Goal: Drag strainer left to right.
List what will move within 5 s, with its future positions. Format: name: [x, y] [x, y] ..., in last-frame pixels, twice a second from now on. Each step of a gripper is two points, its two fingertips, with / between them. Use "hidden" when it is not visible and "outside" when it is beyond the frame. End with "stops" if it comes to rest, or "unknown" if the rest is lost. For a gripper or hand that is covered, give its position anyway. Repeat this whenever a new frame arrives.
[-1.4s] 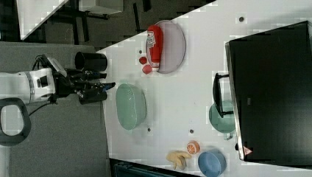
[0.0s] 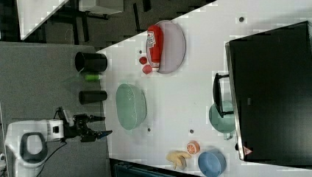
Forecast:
green oval strainer: [131, 107] [131, 107] [131, 107] [134, 108] [139, 108] [144, 107] [149, 106] [157, 105] [166, 104] [176, 103] [184, 101]
black robot gripper: [105, 118]/[113, 132] [116, 115]/[120, 131] [130, 108]/[133, 125] [136, 102]/[140, 119] [142, 100]/[145, 119] [147, 99]/[151, 118] [154, 98]/[157, 118] [164, 96]/[167, 118] [174, 94]/[176, 117] [185, 92]/[187, 116] [194, 89]/[197, 114]

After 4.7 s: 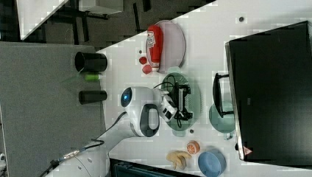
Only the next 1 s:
black robot gripper: [190, 90]/[193, 115] [196, 88]/[199, 113] [197, 98]/[200, 118]

